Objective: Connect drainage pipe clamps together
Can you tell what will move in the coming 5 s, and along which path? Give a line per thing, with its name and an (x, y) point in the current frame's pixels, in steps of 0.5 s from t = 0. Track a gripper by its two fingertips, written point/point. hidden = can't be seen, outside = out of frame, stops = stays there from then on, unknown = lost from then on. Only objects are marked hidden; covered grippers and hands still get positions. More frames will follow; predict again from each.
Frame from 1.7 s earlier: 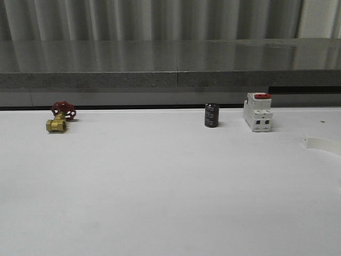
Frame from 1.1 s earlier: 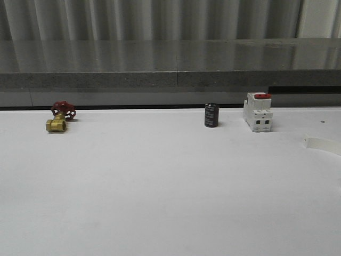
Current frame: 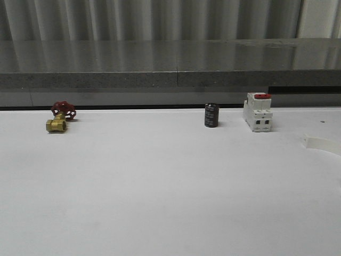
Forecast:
white half-ring pipe clamp: hidden hidden hidden hidden hidden hidden hidden hidden hidden (11, 105) (66, 108)
robot's left gripper: outside outside outside outside outside outside outside outside outside outside (50, 118)/(58, 118)

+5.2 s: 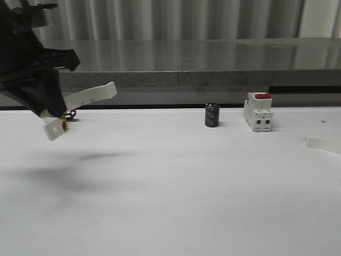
white half-ring pipe clamp: (76, 109) (101, 99) (123, 143) (126, 156) (126, 159) stops
robot's left gripper: (52, 118)/(60, 117) (82, 111)/(90, 109) (103, 150)/(112, 149) (107, 162)/(116, 161) (102, 163)/(122, 162) (91, 146)/(126, 144) (45, 79)/(84, 79) outside outside outside outside

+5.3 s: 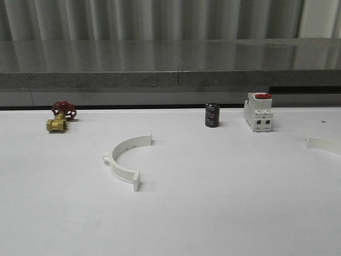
white half-ring pipe clamp: (338, 160) (338, 160) (338, 160) (338, 160) (338, 160) (338, 160) (338, 160) (338, 160) (336, 160) (335, 160) (291, 156)
robot's right gripper: outside outside outside outside outside outside outside outside outside outside (304, 151)/(319, 154)

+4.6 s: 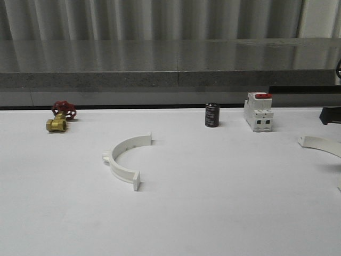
white half-ring pipe clamp: (335, 160) (280, 155) (225, 150) (189, 148) (182, 153) (174, 157) (168, 159) (165, 161) stops
robot's right gripper: outside (281, 146)/(296, 149) (224, 140)/(237, 143) (190, 150)/(203, 152) (189, 153)/(202, 155) (185, 155)/(198, 158) (180, 163)/(192, 165) (176, 162)/(190, 165) (168, 159)/(196, 166) (159, 121)/(188, 124) (217, 26)/(248, 26)

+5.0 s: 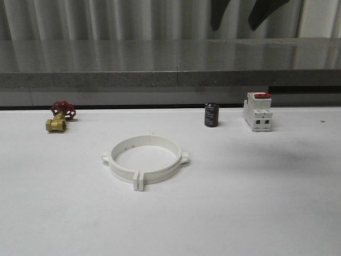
robot's right gripper: (217, 26)/(248, 26) outside outside outside outside outside outside outside outside outside outside

